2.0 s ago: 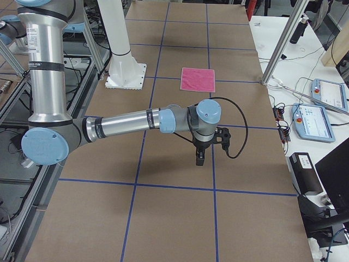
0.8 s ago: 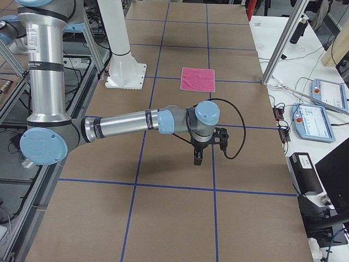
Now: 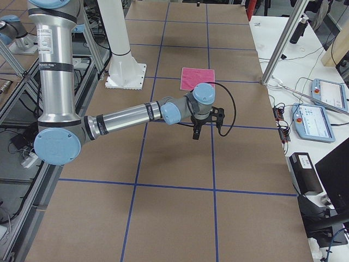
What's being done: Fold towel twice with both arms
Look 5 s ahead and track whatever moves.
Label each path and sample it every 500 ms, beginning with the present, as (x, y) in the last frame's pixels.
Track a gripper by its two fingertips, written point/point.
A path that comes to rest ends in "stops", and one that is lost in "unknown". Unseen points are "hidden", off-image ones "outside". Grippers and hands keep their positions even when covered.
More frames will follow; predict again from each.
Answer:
robot's left gripper: (195, 3)/(197, 7) (198, 12)/(200, 15) (197, 23)/(202, 26) (195, 33)/(199, 37) (193, 36)/(198, 40) stops
robot's right gripper: (198, 121)/(196, 137) (193, 99)/(188, 112) (188, 82)/(181, 93) (185, 78)/(177, 86) (186, 80)/(178, 86) (185, 83)/(179, 88) (185, 84)/(179, 89) (185, 85)/(179, 90) (184, 85)/(180, 89) (182, 87)/(182, 87) (182, 86)/(182, 86)

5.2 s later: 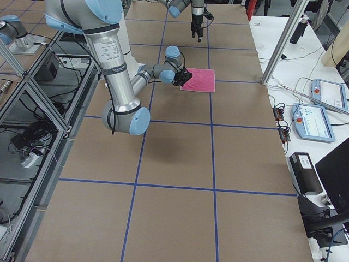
robot's left gripper: (193, 38)/(198, 42) (192, 43)/(197, 47) (192, 43)/(197, 47) (192, 43)/(197, 47) (192, 43)/(197, 47) (192, 43)/(197, 47) (192, 43)/(197, 47) (192, 43)/(197, 47) (192, 43)/(197, 47) (191, 43)/(197, 47) (189, 47)/(195, 51)

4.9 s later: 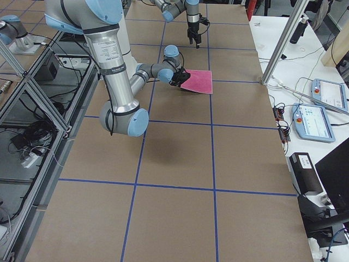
robot's left gripper: (191, 45)/(197, 49) (182, 55)/(187, 60) (179, 64)/(183, 69) (179, 67)/(182, 70) stops

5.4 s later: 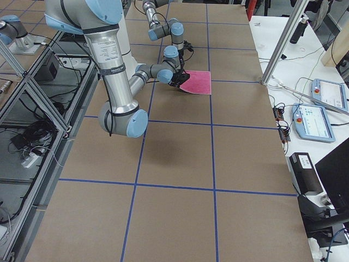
robot's left gripper: (178, 69)/(180, 71) (178, 69)/(180, 71) (178, 69)/(179, 71) (179, 70)/(179, 70) (179, 69)/(179, 69) (179, 67)/(179, 67) (177, 64)/(177, 64) (188, 62)/(188, 62) (196, 64)/(196, 64) (199, 66)/(199, 66) (202, 67)/(202, 67)
robot's right gripper: (179, 86)/(178, 86) (179, 86)/(178, 87) (179, 86)/(178, 87) (179, 86)/(179, 87) (179, 86)/(179, 86) (178, 85)/(178, 85) (177, 82)/(177, 82) (190, 80)/(190, 80) (198, 82)/(198, 82) (201, 85)/(200, 85) (201, 86)/(201, 86)

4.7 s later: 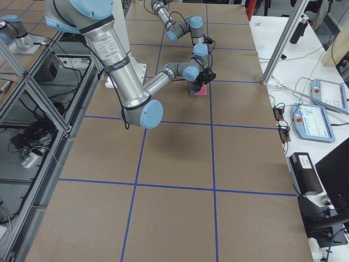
robot's left gripper: (201, 67)/(201, 67) (202, 68)/(202, 68) (202, 68)/(202, 68) (198, 65)/(205, 68) (199, 63)/(207, 66) (199, 63)/(207, 65) (198, 63)/(207, 66) (198, 63)/(207, 66) (198, 63)/(207, 66) (198, 63)/(207, 66) (199, 61)/(207, 63)
robot's right gripper: (201, 86)/(201, 86) (201, 87)/(201, 87) (202, 86)/(202, 87) (207, 85)/(202, 88) (205, 83)/(195, 90) (196, 89)/(187, 93) (197, 91)/(190, 93) (197, 91)/(190, 93) (194, 91)/(190, 93) (191, 90)/(191, 90) (187, 86)/(187, 86)

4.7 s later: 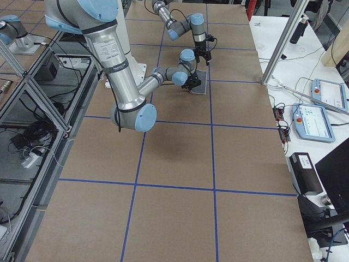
pink and grey towel: (198, 82) (192, 80) (185, 78) (180, 77) stops
robot's left gripper: (199, 62)/(207, 65) (199, 59)/(207, 61) (198, 59)/(207, 60) (198, 59)/(207, 60) (196, 57)/(205, 59) (189, 54)/(198, 56) (175, 57)/(182, 59) (167, 63)/(171, 64) (163, 67)/(166, 68) (161, 70)/(164, 71) (161, 71)/(163, 72)
robot's right gripper: (190, 89)/(190, 89) (181, 83)/(181, 83) (171, 76)/(171, 76) (166, 72)/(166, 72) (166, 68)/(164, 69) (177, 66)/(166, 69) (196, 74)/(185, 79) (202, 79)/(191, 86) stops

